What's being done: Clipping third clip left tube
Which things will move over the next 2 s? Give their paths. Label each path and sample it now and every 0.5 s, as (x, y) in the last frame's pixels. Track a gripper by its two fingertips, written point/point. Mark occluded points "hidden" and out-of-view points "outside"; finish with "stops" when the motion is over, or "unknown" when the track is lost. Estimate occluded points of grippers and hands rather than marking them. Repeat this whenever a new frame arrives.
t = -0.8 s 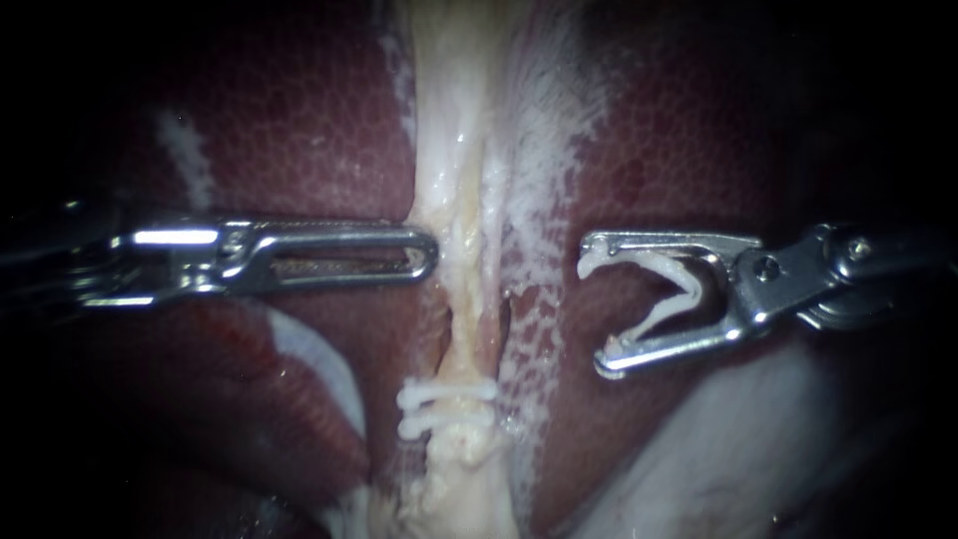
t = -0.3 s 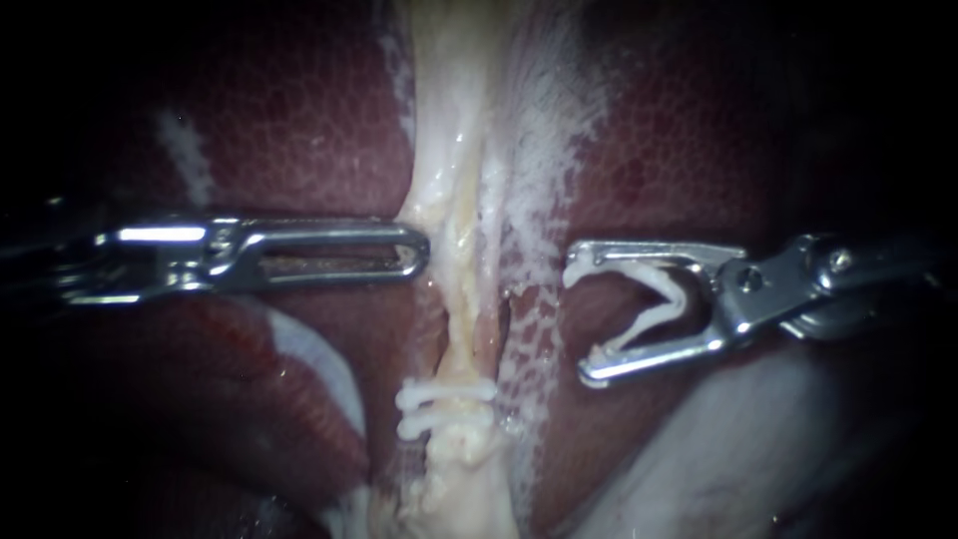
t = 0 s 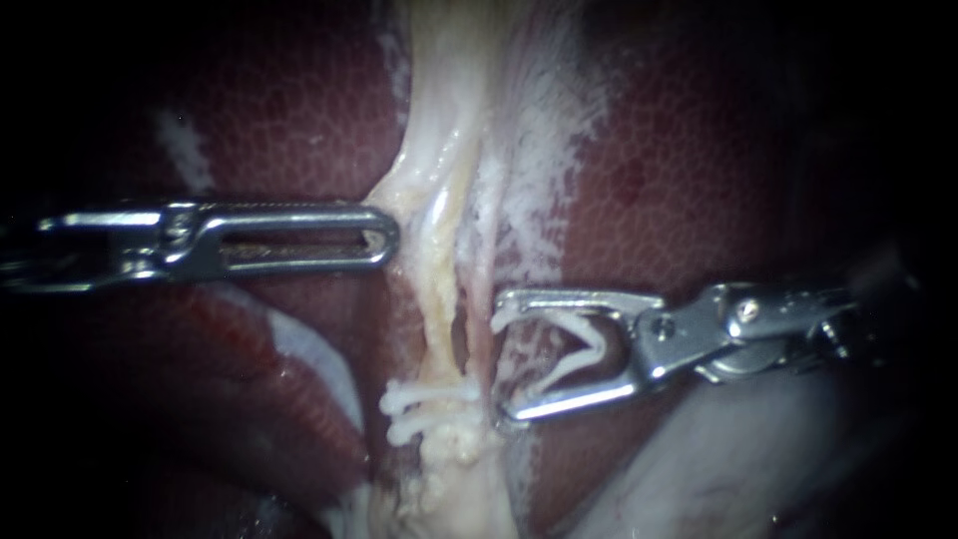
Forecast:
white surgical clip: (551, 356) (484, 374) (434, 389) (427, 355) (421, 328)
pale yellowish duct: (439, 293) (425, 293) (418, 293) (415, 285) (413, 279)
right gripper: (495, 299)/(497, 413) (445, 319)/(433, 427) (377, 338)/(392, 449) (369, 303)/(383, 414) (362, 274)/(376, 386)

